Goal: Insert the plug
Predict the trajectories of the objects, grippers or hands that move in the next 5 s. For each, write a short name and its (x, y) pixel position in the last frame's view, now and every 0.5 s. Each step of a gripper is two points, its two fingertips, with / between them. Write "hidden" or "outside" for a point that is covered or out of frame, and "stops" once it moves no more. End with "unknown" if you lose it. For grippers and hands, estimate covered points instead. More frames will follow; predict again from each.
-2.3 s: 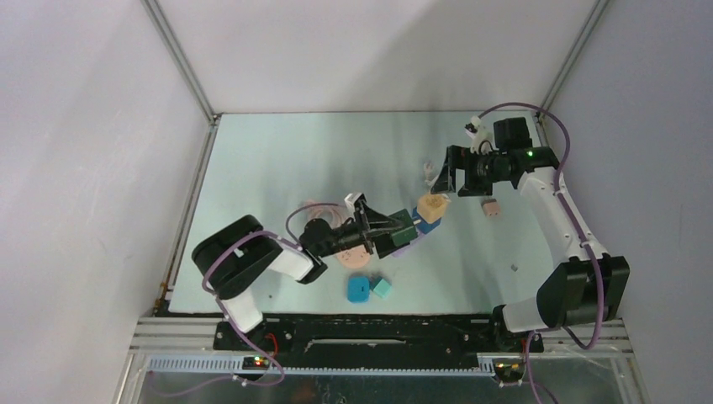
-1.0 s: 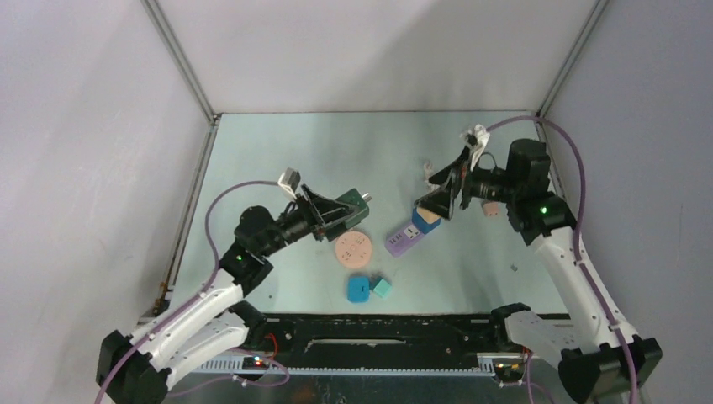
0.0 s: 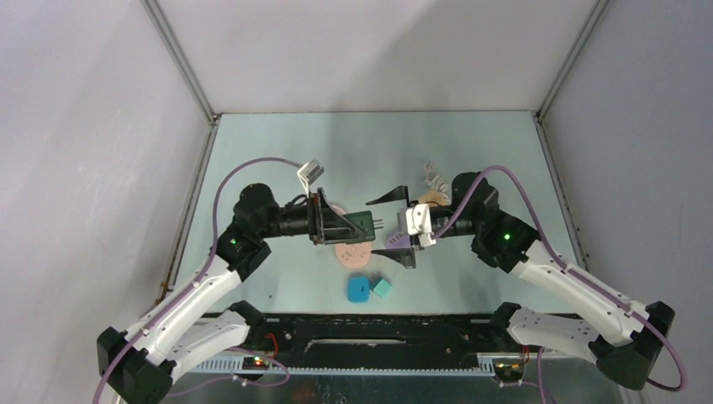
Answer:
dark green cube plug: (358, 227) (367, 218) (375, 210) (384, 209) (385, 214) (384, 219) (384, 220) (385, 208) (401, 212) (407, 218) (403, 224)
robot's left gripper: (364, 236)/(366, 234) (366, 234)/(368, 232) (357, 217)/(367, 220) (337, 192)/(351, 220) (366, 197)/(374, 226) (372, 204)/(381, 228) (383, 214)/(386, 229) (380, 200)/(387, 208) (397, 210)/(401, 205) (411, 216)/(411, 207) (401, 230)/(402, 220)
robot's right gripper: (370, 249)/(365, 205) (361, 236)/(359, 211) (365, 233)/(364, 207) (385, 220)/(388, 201) (385, 229)/(385, 214) (385, 232)/(384, 215) (385, 233)/(384, 216) (396, 217)/(409, 194) (429, 188)/(453, 186) (429, 192)/(453, 197) (428, 197)/(448, 202)

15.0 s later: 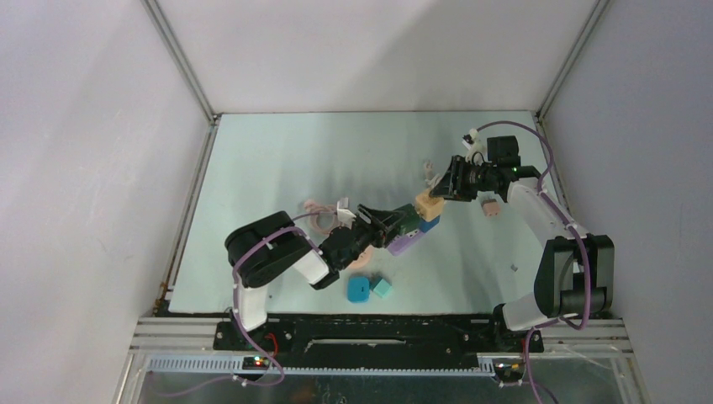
dark green cube plug: (407, 219) (407, 217) (407, 214) (393, 212) (373, 214) (338, 229) (341, 235) (346, 241) (349, 243) (353, 240) (357, 235)
robot's left gripper: (404, 221)/(406, 211) (403, 218)/(405, 207) (404, 216)/(406, 205) (402, 216)/(406, 207) (367, 203)/(382, 206) (327, 218)/(345, 229) (334, 225)/(349, 238) (342, 233)/(356, 246) (349, 233)/(363, 246) (348, 230)/(363, 241) (351, 224)/(367, 234)
robot's right gripper: (431, 195)/(438, 197) (431, 195)/(438, 197) (431, 195)/(438, 197) (424, 198)/(444, 204) (443, 165)/(471, 168) (469, 154)/(495, 162) (461, 165)/(485, 174) (456, 176)/(479, 184) (454, 179)/(476, 187) (452, 181)/(474, 188) (449, 182)/(471, 189)

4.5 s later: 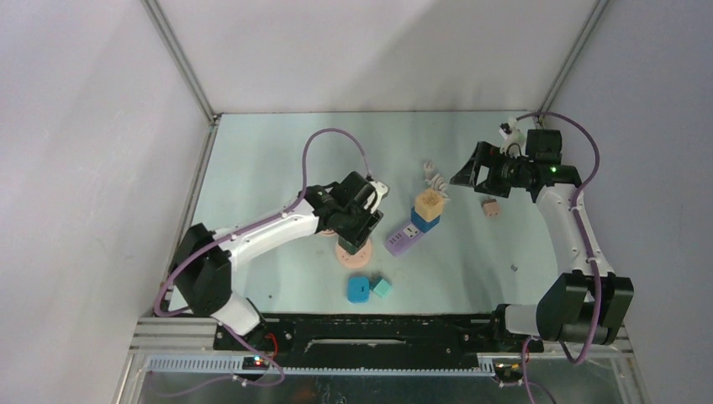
dark green cube plug: (353, 240) (357, 234) (361, 229) (362, 229) (360, 231) (359, 232) (362, 232) (359, 240) (352, 251) (344, 256) (345, 256)
round pink power socket: (353, 251) (353, 251) (353, 251) (353, 251) (353, 251) (353, 251) (356, 249) (352, 257) (346, 268) (340, 272) (340, 272)
robot's left gripper: (348, 230)/(364, 241) (352, 224)/(367, 233) (356, 221)/(372, 230) (359, 221)/(375, 229) (355, 223)/(371, 231) (355, 225)/(372, 232) (356, 228)/(372, 236) (362, 228)/(379, 235) (344, 240)/(365, 249) (324, 240)/(352, 249) (316, 250)/(336, 249)
robot's right gripper: (452, 181)/(474, 188) (449, 183)/(471, 190) (449, 183)/(471, 190) (449, 184)/(471, 190) (447, 184)/(469, 191) (447, 185)/(469, 191) (447, 185)/(469, 191) (452, 188)/(478, 195) (455, 188)/(481, 196) (449, 191)/(476, 197) (385, 173)/(408, 163)

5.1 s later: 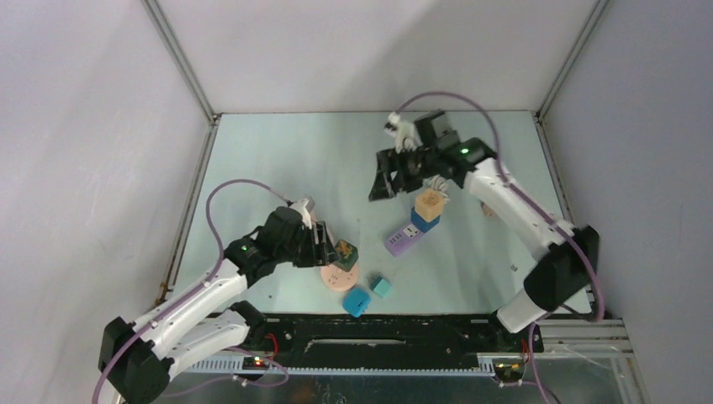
small pink plug: (490, 208) hidden hidden hidden (490, 208) (490, 208) (490, 208) (487, 200) (468, 169) (411, 180) (398, 203)
robot's left gripper: (321, 257)/(339, 256) (327, 262)/(340, 260) (337, 262)/(344, 260) (335, 264)/(341, 262) (316, 232)/(341, 229) (314, 205)/(341, 205) (324, 204)/(350, 204) (328, 196)/(353, 196) (340, 195)/(363, 189) (359, 180)/(375, 166) (387, 196)/(399, 186)
robot's right gripper: (370, 199)/(387, 193) (345, 241)/(358, 240) (349, 250)/(357, 249) (347, 251)/(355, 249) (378, 167)/(399, 161) (474, 187)/(502, 193) (481, 208)/(502, 213) (480, 205)/(493, 208) (465, 151)/(479, 152) (397, 184)/(409, 181) (385, 205)/(396, 200)

